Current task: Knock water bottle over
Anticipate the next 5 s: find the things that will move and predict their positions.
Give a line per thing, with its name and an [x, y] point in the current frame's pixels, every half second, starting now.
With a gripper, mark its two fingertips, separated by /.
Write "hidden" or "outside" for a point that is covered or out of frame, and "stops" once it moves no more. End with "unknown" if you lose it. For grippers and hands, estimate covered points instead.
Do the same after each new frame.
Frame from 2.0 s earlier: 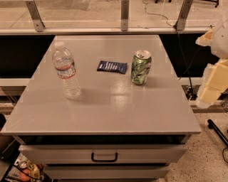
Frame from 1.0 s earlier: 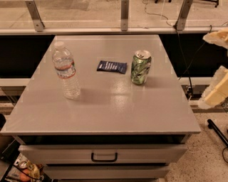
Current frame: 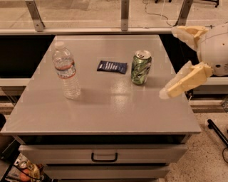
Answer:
gripper with yellow fingers: [162, 95]/[173, 31] [154, 96]/[166, 33] [130, 98]/[147, 39] [107, 100]/[130, 46] [87, 104]/[113, 52] [77, 100]/[105, 53] [68, 97]/[96, 53] [62, 94]/[91, 53] [58, 90]/[86, 55] [56, 86]/[80, 57] [56, 81]/[74, 59]

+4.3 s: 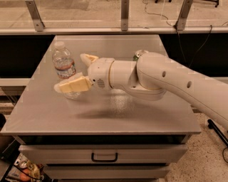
clear plastic water bottle: [67, 71] [65, 71] [64, 71] [63, 71] [62, 70] [64, 65] [68, 64] [73, 70] [79, 73] [82, 74] [80, 77]
gripper with yellow fingers: [56, 88]/[82, 56] [56, 83]/[76, 58] [56, 78]/[71, 60] [57, 75]/[67, 62] [56, 73]/[67, 60] [58, 69]/[68, 56] [62, 67]/[71, 54] [66, 73]/[74, 61] [70, 76]/[77, 64] [73, 76]/[79, 65] [70, 80]/[76, 70]

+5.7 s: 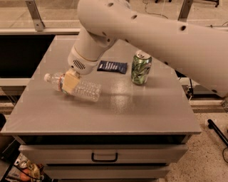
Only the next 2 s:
clear plastic water bottle: [73, 87] [71, 89] [70, 90] [69, 90] [68, 92]
gripper with yellow fingers: [65, 91]/[70, 80] [62, 94]/[67, 84] [61, 96]/[66, 85] [61, 97]/[66, 84] [60, 98]/[66, 83]

